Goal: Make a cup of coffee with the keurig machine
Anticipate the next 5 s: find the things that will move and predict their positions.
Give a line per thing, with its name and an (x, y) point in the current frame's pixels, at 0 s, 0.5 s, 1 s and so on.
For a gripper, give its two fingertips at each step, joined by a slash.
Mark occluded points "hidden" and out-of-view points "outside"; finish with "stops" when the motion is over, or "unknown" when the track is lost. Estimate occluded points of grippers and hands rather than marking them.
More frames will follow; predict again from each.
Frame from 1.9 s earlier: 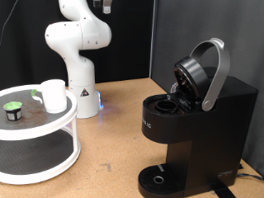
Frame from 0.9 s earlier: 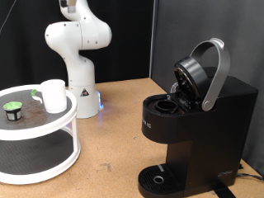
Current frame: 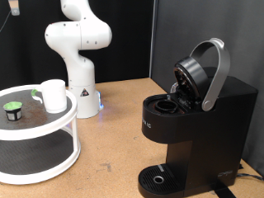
green-topped coffee pod: (13, 111) (13, 111) (13, 111) (13, 111) (13, 111) (13, 111) (13, 111) (13, 111) (13, 110) (13, 108) (15, 103)
robot gripper: (16, 15)/(14, 9) (26, 23)/(10, 16) (25, 37)/(4, 30) (21, 62)/(0, 54) (23, 78)/(1, 72) (25, 88)/(1, 84) (23, 99)/(0, 94) (24, 108)/(0, 103) (24, 111)/(2, 106) (22, 109)/(4, 105) (23, 103)/(8, 100)

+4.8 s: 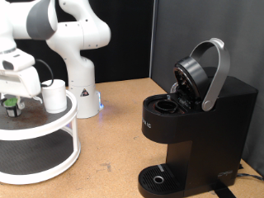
green-topped coffee pod: (12, 107) (20, 96) (31, 83) (57, 68) (81, 55) (100, 45) (124, 39) (144, 40) (160, 43) (160, 60) (161, 77)
robot gripper: (20, 108)/(5, 104) (26, 96)/(11, 94) (36, 83)/(22, 82) (60, 69)/(51, 67) (81, 56)/(78, 53) (99, 46)/(99, 42) (123, 39)/(123, 35) (144, 40)/(142, 37) (161, 44)/(156, 42) (162, 61)/(157, 58) (163, 78)/(159, 74)

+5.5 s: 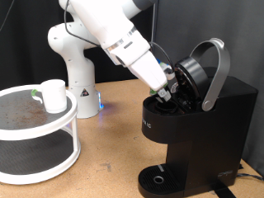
green-topped coffee pod: (161, 93) (163, 100) (167, 105) stops
robot gripper: (164, 95)/(161, 90) (165, 102)/(162, 95) (167, 106)/(161, 92) (166, 97)/(159, 84) (163, 80)/(156, 70) (165, 44)/(155, 42) (183, 25)/(169, 28) (205, 12)/(188, 17) (218, 12)/(199, 15) (240, 21)/(218, 20) (249, 30)/(229, 28)

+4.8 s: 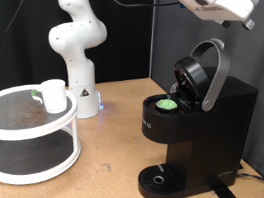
coffee machine lid with silver handle: (202, 75) (202, 75) (201, 75) (193, 77) (184, 82) (179, 93) (177, 98) stops
robot gripper: (251, 28)/(229, 26) (245, 33)/(229, 31) (231, 43)/(220, 41) (210, 50)/(201, 47) (185, 59)/(179, 56) (158, 78)/(154, 74) (137, 90)/(134, 86) (129, 82)/(126, 79) (116, 80)/(114, 77) (101, 76)/(100, 73) (92, 70)/(90, 66)

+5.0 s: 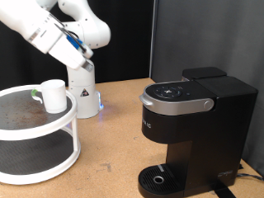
robot gripper: (92, 70)/(90, 66) (76, 63)/(76, 60) (61, 57)/(61, 53) (48, 54)/(48, 49) (39, 56)/(38, 51) (29, 58)/(29, 53) (30, 70)/(30, 62) (32, 84)/(34, 73) (35, 99)/(39, 84) (37, 100)/(39, 89) (38, 98)/(38, 93)

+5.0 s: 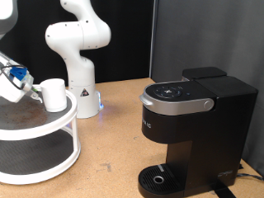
white mug: (53, 95) (55, 91) (57, 88) (59, 85) (76, 94) (89, 100) (96, 115) (104, 129) (113, 142) (129, 145) (143, 148)
robot gripper: (38, 98)/(38, 93) (39, 94)/(40, 89) (40, 90)/(42, 86) (42, 87)/(44, 82) (58, 94)/(61, 90) (70, 99)/(73, 94) (78, 114)/(81, 108) (85, 128)/(88, 122) (95, 140)/(98, 134) (111, 143)/(114, 138) (125, 146)/(128, 141)

